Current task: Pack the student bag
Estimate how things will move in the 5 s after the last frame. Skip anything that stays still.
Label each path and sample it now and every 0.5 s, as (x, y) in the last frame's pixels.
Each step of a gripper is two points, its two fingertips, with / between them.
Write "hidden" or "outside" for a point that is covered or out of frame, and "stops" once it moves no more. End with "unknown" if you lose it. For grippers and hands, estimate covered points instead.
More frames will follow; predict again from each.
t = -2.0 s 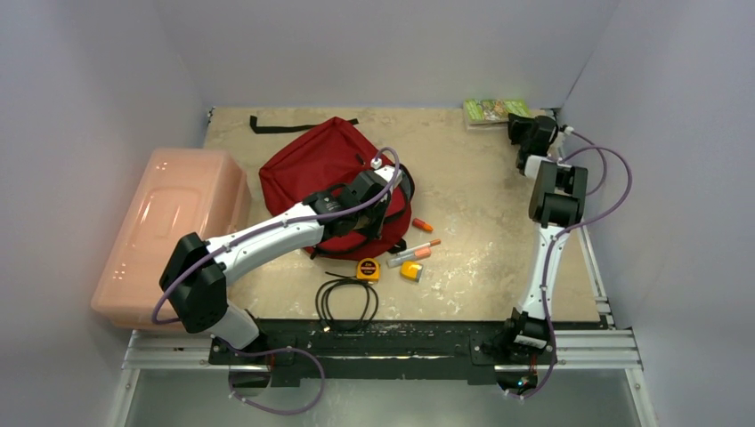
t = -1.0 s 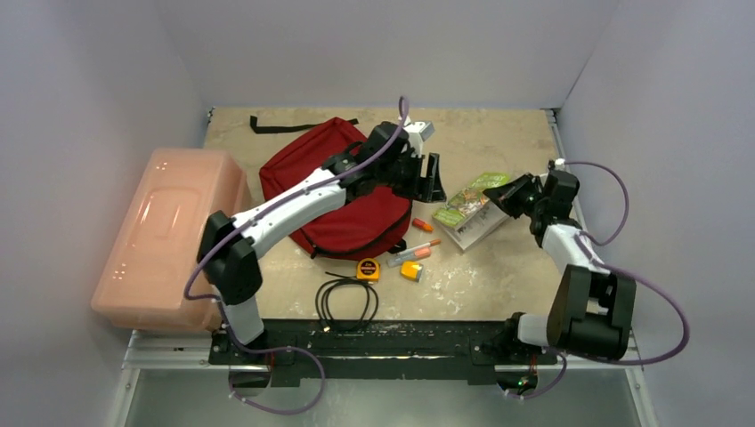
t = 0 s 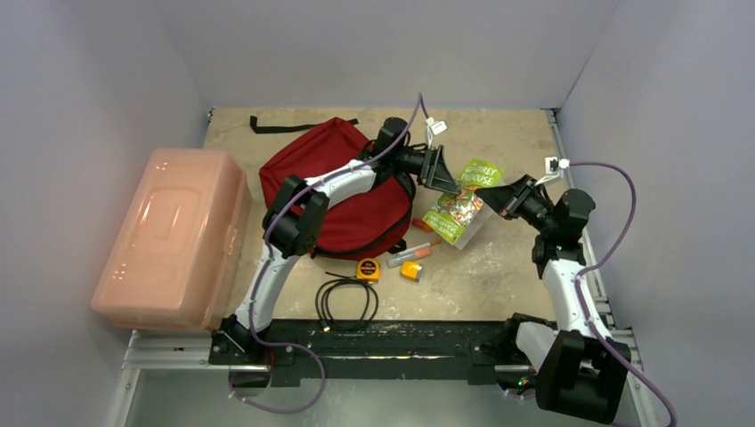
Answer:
green paperback book: (464, 203) (450, 202) (415, 201) (391, 218) (387, 228) (399, 225) (516, 172) (521, 194) (437, 217) (385, 249) (387, 205)
robot's left gripper: (455, 191)/(460, 191) (440, 186)/(441, 185) (408, 181)/(411, 185) (387, 203)/(387, 210) (383, 213)/(383, 221) (365, 176)/(377, 198) (349, 194)/(376, 211) (358, 220)/(369, 231) (356, 208)/(357, 209) (330, 166)/(332, 167) (338, 169)/(340, 170)
robot's right gripper: (476, 190)/(476, 190) (478, 184)/(491, 190) (452, 174)/(484, 164) (412, 210)/(424, 178) (404, 228)/(408, 208) (409, 213)/(413, 209) (528, 169)/(535, 174) (532, 191)/(540, 195) (450, 205)/(457, 206) (405, 233)/(409, 237) (404, 192)/(405, 199)

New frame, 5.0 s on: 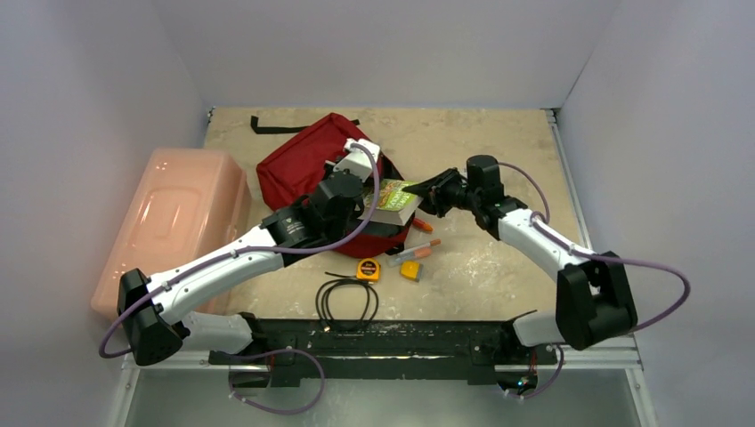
green paperback book: (387, 202) (367, 196) hidden hidden hidden hidden hidden hidden hidden hidden hidden
robot's left gripper: (338, 170)/(340, 171) (345, 179)/(346, 180) (346, 181)/(347, 182) (345, 187)/(347, 188) (358, 206)/(360, 208) (313, 216)/(341, 222) (224, 236)/(260, 224) (220, 248)/(253, 233) (242, 240)/(276, 226) (276, 239)/(297, 223) (300, 231)/(304, 228)
robot's right gripper: (403, 191)/(405, 198) (359, 183)/(360, 188) (350, 177)/(352, 181) (355, 192)/(377, 201) (421, 209)/(454, 212) (368, 229)/(397, 217) (281, 262)/(312, 260) (297, 247)/(321, 251) (312, 243)/(312, 243) (319, 248)/(319, 248) (318, 248)/(318, 248)

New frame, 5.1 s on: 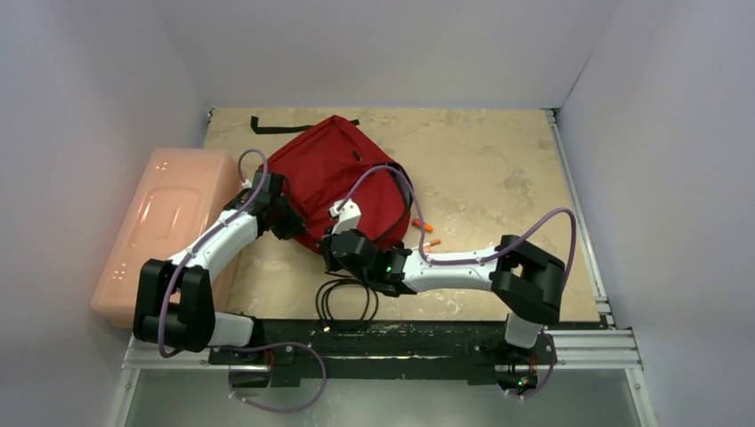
robot's left gripper: (301, 231)/(304, 229) (299, 230)/(301, 229) (297, 238)/(309, 230) (331, 264)/(339, 252) (341, 253)/(341, 252) (329, 253)/(330, 252) (318, 260)/(335, 254) (374, 223)/(394, 235) (377, 217)/(390, 225) (381, 227)/(383, 228) (372, 239)/(373, 240)
robot's right gripper: (320, 248)/(320, 248) (351, 248)/(351, 248) (363, 251)/(363, 251) (358, 250)/(358, 250) (365, 254)/(365, 254) (396, 230)/(396, 230) (402, 217)/(402, 217) (400, 216)/(400, 216) (399, 214)/(399, 214) (400, 208)/(400, 208) (415, 182)/(415, 182)

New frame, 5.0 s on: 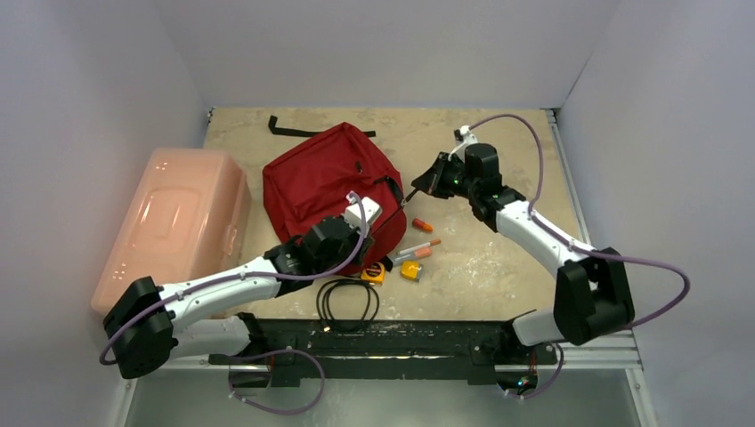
robot's left gripper: (372, 239)/(373, 240) (364, 256)/(371, 263) (384, 227)/(401, 236) (378, 239)/(394, 246) (378, 239)/(394, 247) (378, 240)/(395, 249) (378, 241)/(395, 249) (376, 244)/(393, 252) (378, 245)/(389, 250) (381, 246)/(383, 247) (381, 248)/(382, 249)
robot's right gripper: (414, 182)/(414, 182) (406, 153)/(406, 153) (388, 194)/(410, 195) (395, 206)/(407, 206) (396, 201)/(398, 201) (393, 202)/(397, 202) (389, 209)/(397, 207) (393, 207)/(398, 206) (391, 201)/(391, 201) (386, 187)/(386, 187) (394, 172)/(394, 172)

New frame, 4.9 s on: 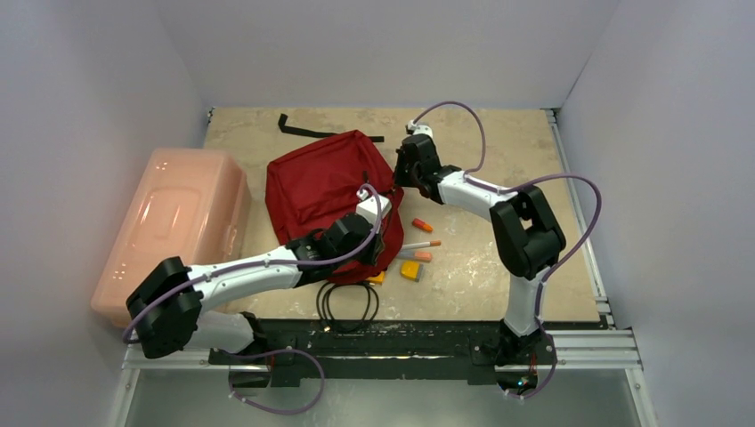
red backpack: (334, 204) (334, 204) (334, 204) (333, 203) (326, 185) (326, 180) (326, 180) (326, 180) (326, 181) (328, 188) (328, 188)
robot's left gripper: (382, 247)/(384, 248) (380, 249)/(388, 254) (336, 234)/(368, 236) (305, 255)/(337, 247) (284, 212)/(321, 203) (305, 198)/(333, 191) (319, 214)/(336, 210) (320, 223)/(335, 218) (315, 211)/(333, 201) (327, 153)/(336, 140) (334, 154)/(342, 140)
robot's right gripper: (397, 174)/(397, 174) (383, 162)/(388, 162) (390, 192)/(414, 190) (372, 221)/(372, 222) (365, 185)/(366, 185) (368, 149)/(390, 149) (345, 142)/(358, 140) (346, 149)/(349, 148) (346, 154)/(346, 154) stops

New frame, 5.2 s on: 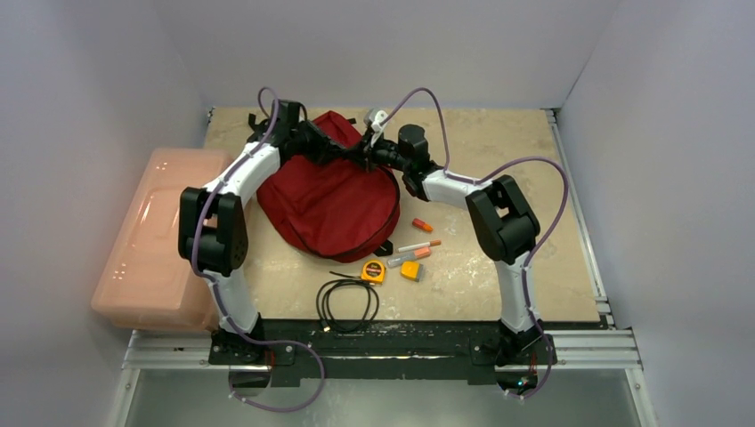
robot's left gripper: (342, 152)/(344, 148) (344, 152)/(345, 151) (345, 154)/(346, 153) (334, 161)/(336, 160) (304, 185)/(305, 184) (302, 190)/(304, 189) (305, 191)/(307, 191) (299, 173)/(324, 167) (329, 161)/(353, 168) (323, 161)/(346, 170) (328, 157)/(331, 158)
robot's right gripper: (341, 155)/(341, 155) (354, 150)/(370, 143) (359, 169)/(368, 160) (361, 161)/(361, 161) (370, 153)/(370, 153) (368, 152)/(390, 158) (341, 167)/(354, 173) (349, 169)/(349, 169) stops

